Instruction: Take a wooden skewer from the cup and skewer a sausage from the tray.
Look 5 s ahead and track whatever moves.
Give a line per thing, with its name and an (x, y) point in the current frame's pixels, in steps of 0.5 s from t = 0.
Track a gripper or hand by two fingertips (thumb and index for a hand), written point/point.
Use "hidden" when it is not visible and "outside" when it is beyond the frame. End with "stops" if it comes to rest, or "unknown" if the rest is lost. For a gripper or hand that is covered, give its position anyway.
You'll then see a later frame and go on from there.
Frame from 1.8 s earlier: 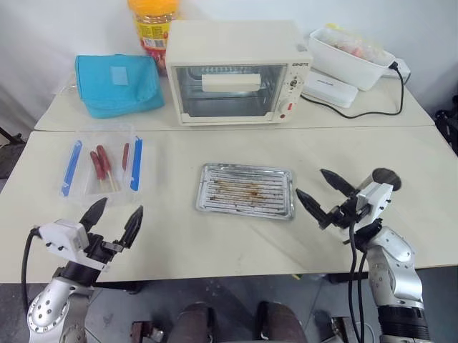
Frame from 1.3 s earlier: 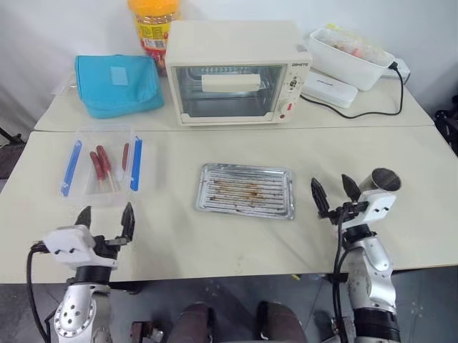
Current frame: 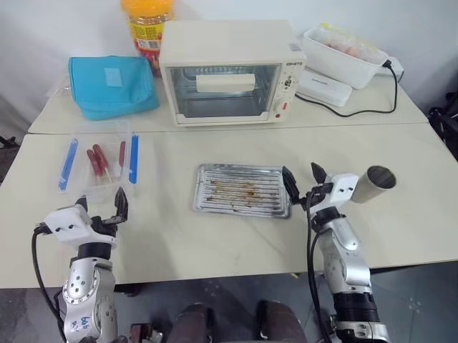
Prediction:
left gripper: (84, 196)/(120, 186) (86, 194)/(123, 189) (82, 194)/(122, 189) (83, 181)/(125, 179) (118, 200)/(152, 209) (138, 210)/(168, 223) (145, 205)/(174, 220) (150, 203)/(178, 218) (152, 207)/(179, 224) (151, 208)/(178, 226) (149, 206)/(176, 221)
right gripper: (283, 166)/(312, 162) (282, 161)/(310, 156) (281, 156)/(311, 150) (276, 161)/(308, 152) (278, 184)/(308, 172) (284, 198)/(311, 184) (291, 206)/(318, 189) (291, 215)/(314, 195) (283, 226)/(292, 216) (282, 230)/(285, 225) (288, 226)/(294, 219)

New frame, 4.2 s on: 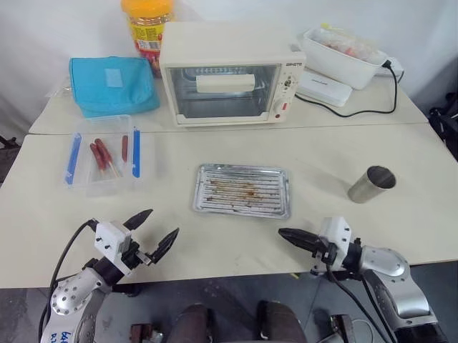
ridged metal tray: (242, 191) (242, 188) (243, 186) (243, 184) (245, 184) (247, 184) (247, 184) (247, 184) (246, 184) (249, 184) (250, 184)
red sausage: (97, 156) (97, 156) (97, 156) (97, 156) (102, 171) (93, 60) hidden hidden hidden hidden hidden
red sausage: (102, 150) (102, 150) (102, 150) (102, 150) hidden (96, 41) hidden hidden hidden hidden hidden
red sausage: (125, 148) hidden hidden hidden hidden (118, 70) hidden hidden hidden hidden hidden
wooden skewers: (110, 169) (110, 169) (110, 169) (110, 169) hidden (126, 76) hidden hidden hidden hidden hidden
left gripper: (153, 209)/(179, 228) (150, 207)/(177, 224) (148, 205)/(175, 220) (136, 202)/(165, 214) (126, 213)/(157, 222) (125, 202)/(157, 208) (164, 211)/(190, 227) (203, 220)/(222, 246) (213, 206)/(232, 231) (201, 194)/(223, 220) (173, 188)/(199, 208)
right gripper: (278, 232)/(280, 229) (284, 228)/(288, 223) (290, 225)/(297, 216) (295, 223)/(309, 209) (292, 230)/(316, 213) (292, 222)/(316, 205) (289, 223)/(313, 206) (286, 225)/(310, 207) (279, 215)/(302, 194) (274, 219)/(295, 195) (283, 223)/(305, 200)
hand on the left: outside outside outside (109, 174)/(95, 179) (107, 169)/(92, 174) (132, 77)/(129, 89) outside outside outside outside outside

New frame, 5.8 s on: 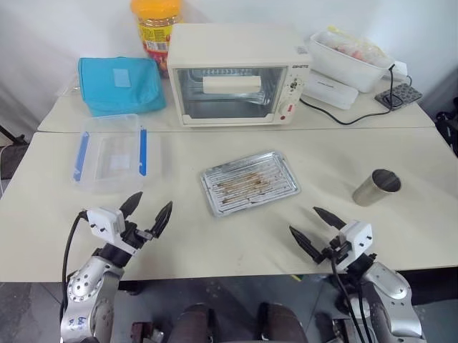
steel cup: (376, 187) (376, 187) (372, 185) (371, 184) (371, 184) (371, 184) (371, 184) (371, 184) (370, 184) (370, 184) (356, 171)
wooden skewers: hidden hidden hidden hidden hidden (441, 126) (383, 91) (432, 119) (408, 144) (383, 169) (359, 166)
white paper tissue: hidden (449, 126) (416, 55) (299, 133) (322, 119) (385, 86) (387, 144) (379, 146) (377, 147) (375, 148) (373, 145)
left gripper: (142, 191)/(172, 201) (143, 191)/(173, 199) (137, 189)/(167, 195) (128, 195)/(159, 200) (126, 194)/(157, 198) (125, 192)/(157, 197) (127, 197)/(159, 202) (127, 194)/(160, 200) (129, 194)/(161, 201) stops
right gripper: (289, 226)/(313, 207) (293, 218)/(319, 203) (287, 210)/(313, 195) (284, 211)/(310, 195) (280, 213)/(305, 197) (276, 215)/(300, 197) stops
hand on the left: outside outside outside outside outside (380, 128)/(374, 136) (399, 94)/(385, 104) (432, 136)/(412, 144) (415, 154)/(390, 163) (399, 171)/(367, 181) (368, 166)/(340, 175)
hand on the right: outside (438, 127)/(436, 136) (384, 61)/(388, 72) (273, 130)/(268, 138) (305, 108)/(297, 118) (376, 76)/(373, 81) (380, 138)/(351, 133) (424, 136)/(409, 137) (394, 138)/(383, 139) (365, 139)/(356, 141) (306, 146)/(293, 144)

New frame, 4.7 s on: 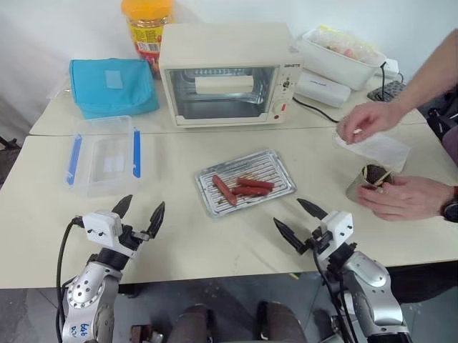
clear plastic box with blue clips: (104, 156) (104, 156) (104, 156) (102, 157) (105, 161) (109, 167) stops
ridged metal tray: (245, 184) (245, 184) (230, 193) stops
steel cup: (369, 184) (346, 163) stops
blue fabric pouch: (113, 89) (113, 89) (113, 89) (111, 89) (112, 89) (113, 89) (113, 89) (113, 89) (113, 89) (39, 27) hidden
candy jar with orange lid: (150, 37) (150, 37) (150, 37) (150, 37) (150, 37) (150, 37) (150, 37) (150, 37) (146, 38) (124, 47) (100, 64)
red sausage: (224, 190) (224, 190) (208, 198) stops
red sausage: (250, 191) (250, 191) (233, 203) stops
red sausage: (255, 184) (255, 184) (240, 197) stops
wooden skewers: (374, 179) (348, 157) (352, 159) hidden (352, 158) stops
left gripper: (132, 194)/(164, 202) (133, 194)/(165, 202) (133, 194)/(165, 202) (132, 197)/(164, 204) (129, 200)/(161, 207) (125, 203)/(157, 209) (125, 205)/(157, 213) (131, 206)/(161, 220) (137, 212)/(165, 229) (135, 224)/(160, 245) (139, 222)/(162, 244)
right gripper: (273, 217)/(297, 199) (273, 217)/(297, 198) (273, 215)/(297, 197) (273, 213)/(296, 194) (272, 213)/(295, 194) (272, 212)/(294, 193) (271, 215)/(292, 193) (268, 220)/(287, 196) (270, 229)/(287, 203) (276, 237)/(290, 209) (277, 238)/(290, 208)
hand on the left: (392, 178)/(358, 189) (351, 159)/(328, 166) (392, 149)/(336, 170) (160, 120)/(152, 129) (153, 114)/(142, 119) (186, 88)/(173, 89) (174, 82)/(169, 89) (106, 88)/(124, 105) (114, 87)/(130, 112) outside outside
hand on the right: (354, 140)/(345, 141) (274, 149)/(258, 146) (258, 166)/(252, 160) outside outside (268, 28)/(258, 21) (267, 28)/(258, 21) outside (149, 14)/(153, 2) (116, 32)/(97, 2) (149, 27)/(141, 13)

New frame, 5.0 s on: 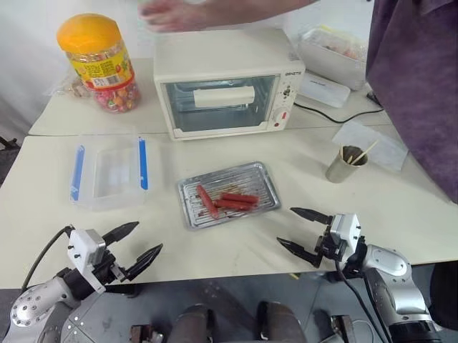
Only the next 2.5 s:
clear plastic box with blue clips: (110, 169) (110, 169) (110, 169) (110, 169) (115, 167) (121, 166)
ridged metal tray: (229, 196) (229, 196) (229, 196) (229, 196) (233, 197) (238, 197)
steel cup: (346, 164) (346, 164) (346, 164) (346, 164) (351, 167) (358, 171)
cream toaster oven: (227, 83) (227, 83) (227, 83) (227, 83) (233, 84) (242, 84)
blue fabric pouch: hidden (145, 50) (145, 50) (145, 50) (151, 50) (160, 49)
candy jar with orange lid: (100, 64) (100, 64) (98, 64) (98, 64) (106, 63) (116, 61)
red sausage: (239, 198) (239, 198) (239, 198) (239, 198) (243, 199) (248, 200)
wooden skewers: (354, 157) (354, 157) (354, 157) (354, 157) (358, 160) (365, 164)
white paper tissue: (372, 144) (372, 144) (368, 144) (405, 157) hidden hidden
left gripper: (139, 222)/(162, 244) (140, 222)/(164, 245) (130, 227)/(154, 249) (126, 223)/(152, 245) (125, 220)/(151, 242) (124, 219)/(150, 240)
right gripper: (277, 238)/(290, 208) (276, 232)/(291, 204) (278, 244)/(289, 212) (277, 227)/(290, 197) (273, 223)/(287, 194) (271, 219)/(285, 191)
hand on the left: outside (190, 10)/(175, 17) (383, 129)/(362, 137) (428, 152)/(417, 159) outside outside
hand on the right: (149, 27)/(141, 13) (311, 31)/(303, 27) (390, 92)/(379, 93) (406, 99)/(384, 83) outside outside

